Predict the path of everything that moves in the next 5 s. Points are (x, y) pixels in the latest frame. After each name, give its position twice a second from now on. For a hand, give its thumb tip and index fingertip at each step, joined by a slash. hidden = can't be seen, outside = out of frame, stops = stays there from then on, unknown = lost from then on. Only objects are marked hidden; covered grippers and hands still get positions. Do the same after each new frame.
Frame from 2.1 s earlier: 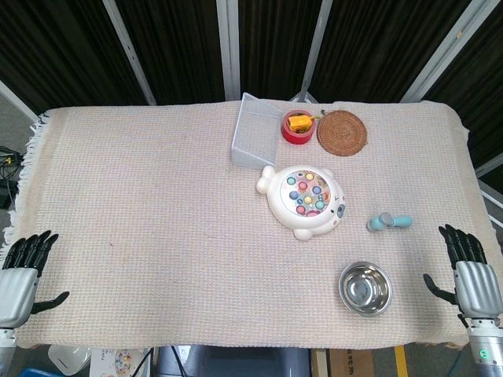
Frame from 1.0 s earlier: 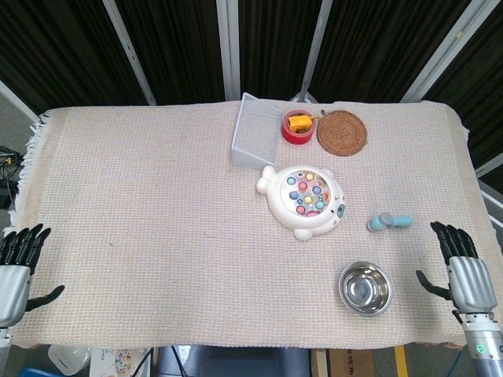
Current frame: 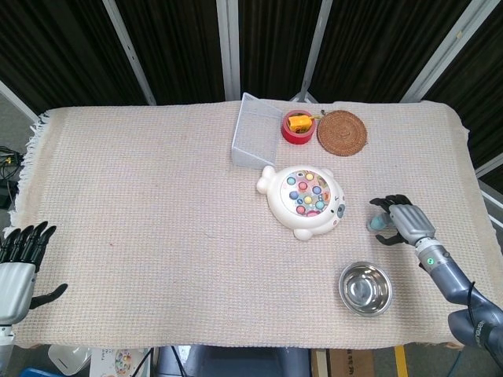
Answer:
light blue toy hammer: (388, 222) (388, 222) (388, 222) (388, 222) (388, 222) (388, 222) (387, 221) (387, 221) (385, 216) (369, 206) (343, 195)
right robot hand: (376, 236)/(370, 202) (384, 232)/(379, 207) (385, 229)/(381, 210) (386, 227)/(382, 212) (386, 227)/(382, 213) (384, 227)/(383, 211) (384, 226)/(385, 209) (384, 225)/(386, 208) (382, 221)/(384, 204) (366, 212)/(367, 195) (342, 201)/(340, 184)

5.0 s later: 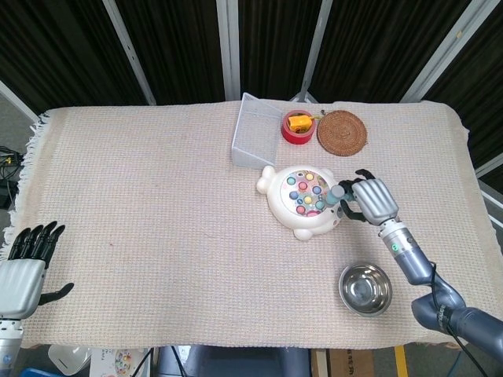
light blue toy hammer: (343, 195) (335, 199) (332, 197) (327, 194) (320, 192) (329, 194) (356, 200) (377, 203) (384, 208) (386, 212) (389, 216)
right robot hand: (342, 201)/(340, 184) (335, 203)/(331, 186) (332, 202)/(329, 185) (327, 198)/(323, 181) (320, 197)/(316, 179) (329, 199)/(325, 182) (356, 204)/(353, 187) (375, 209)/(375, 192) (382, 214)/(383, 197) (385, 217)/(386, 201) (386, 221)/(387, 205)

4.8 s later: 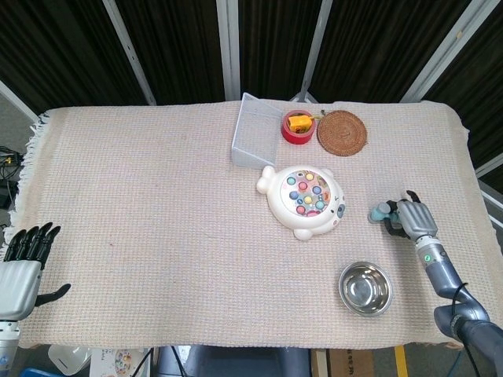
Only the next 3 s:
right robot hand: (386, 218)/(387, 202) (387, 226)/(385, 209) (388, 228)/(383, 211) (385, 224)/(381, 207) (384, 221)/(381, 203) (385, 224)/(380, 197) (387, 229)/(387, 185)

